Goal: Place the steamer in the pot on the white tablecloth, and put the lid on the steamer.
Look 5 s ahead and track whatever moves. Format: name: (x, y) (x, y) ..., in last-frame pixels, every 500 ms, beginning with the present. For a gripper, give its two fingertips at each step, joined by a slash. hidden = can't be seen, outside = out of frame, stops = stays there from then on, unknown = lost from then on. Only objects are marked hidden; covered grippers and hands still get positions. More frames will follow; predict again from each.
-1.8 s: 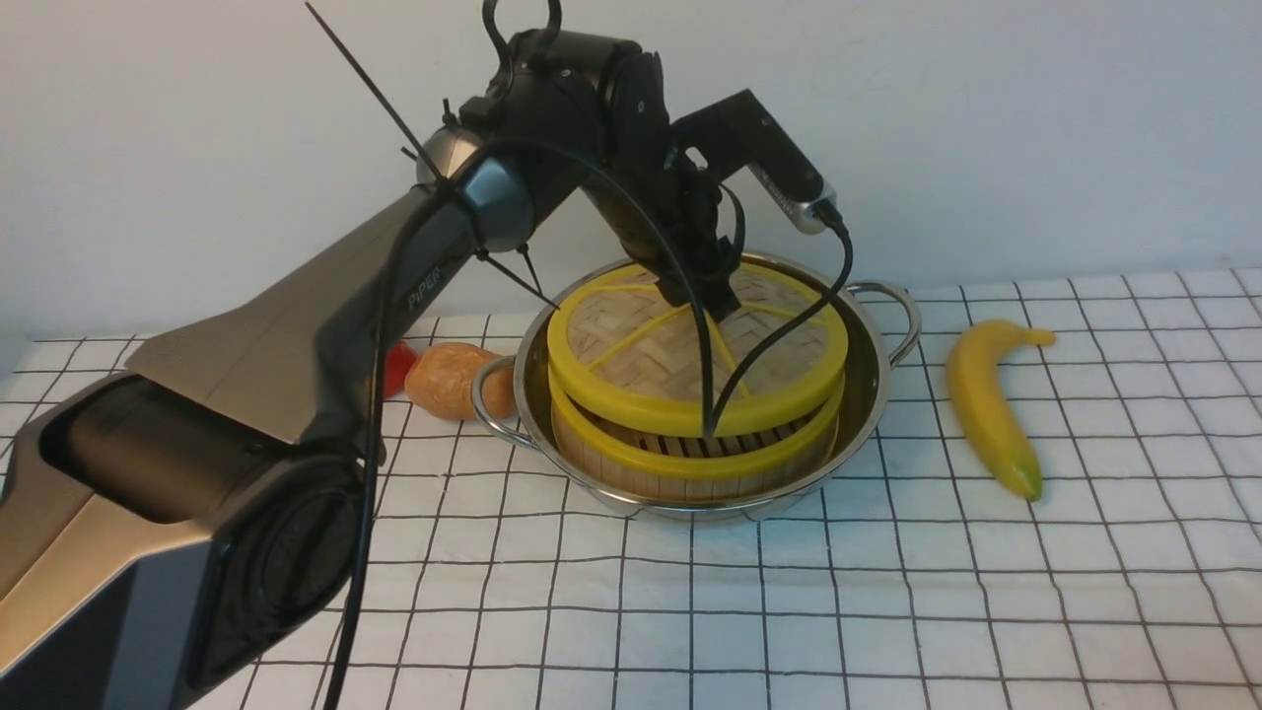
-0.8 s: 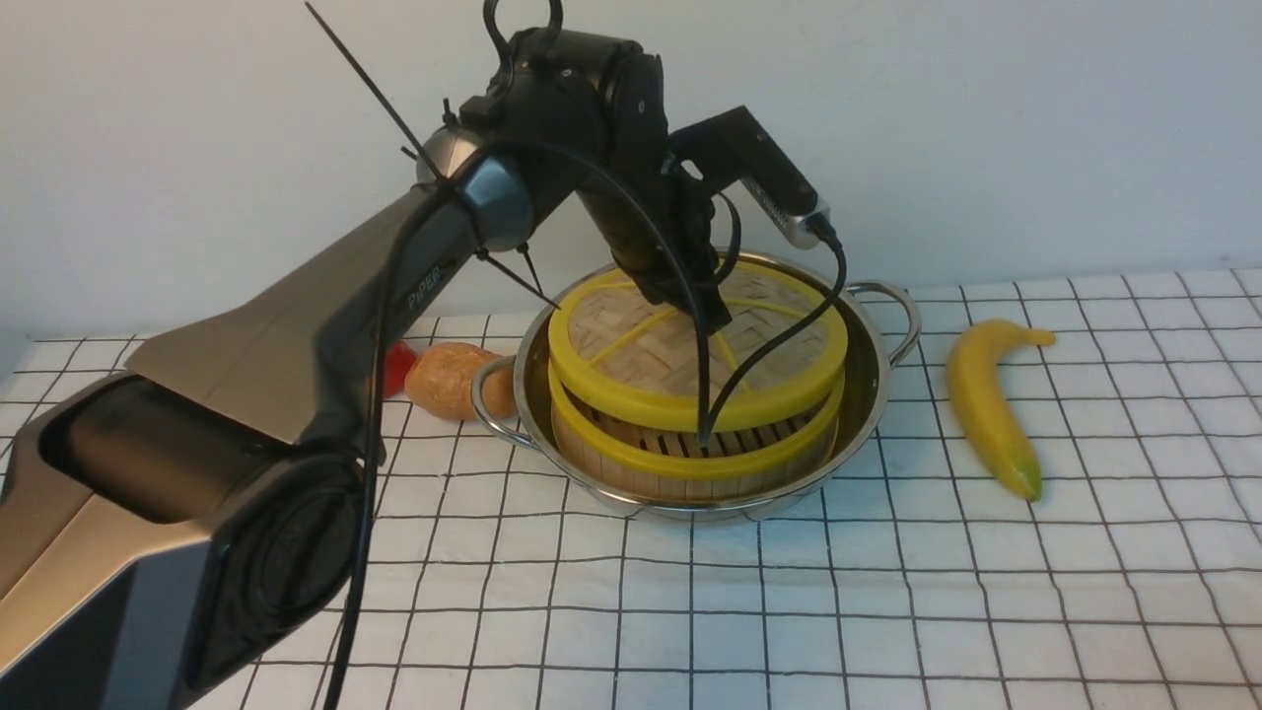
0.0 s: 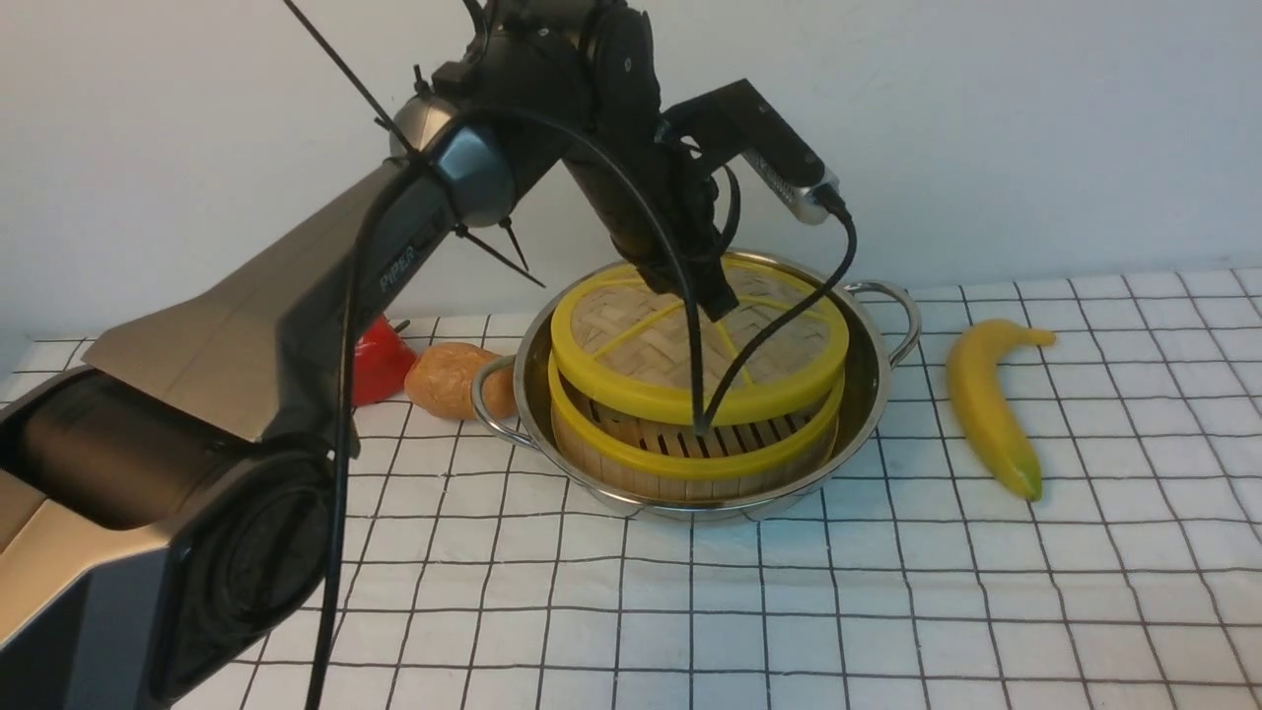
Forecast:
yellow-rimmed woven bamboo lid: (700, 337) (700, 339) (700, 341) (700, 341) (697, 341) (692, 344) (691, 350) (709, 356) (706, 356) (703, 363) (696, 365)
robot's left gripper: (689, 277)/(700, 291) (676, 223)/(701, 249) (705, 251)/(728, 274) (710, 267)/(732, 291) (697, 259)/(718, 283) (693, 278)/(706, 295) (688, 287)/(701, 301) (714, 285)/(726, 298) (714, 288)/(727, 302) (709, 301)/(721, 315) (696, 298)/(709, 312)

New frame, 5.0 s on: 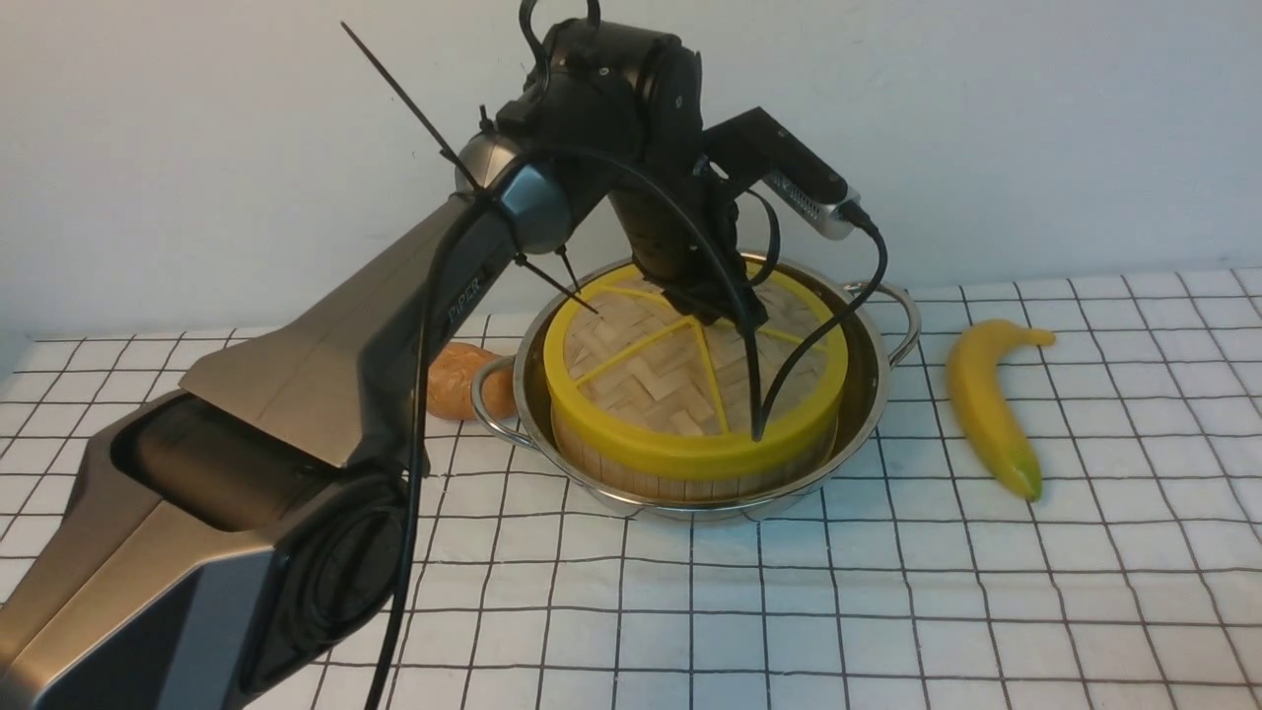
robot's left gripper: (696, 298)/(709, 312) (688, 291)/(718, 324) (629, 122)/(697, 174) (592, 45)/(641, 69) outside (74, 184)/(130, 197) outside/(44, 634) outside outside stops

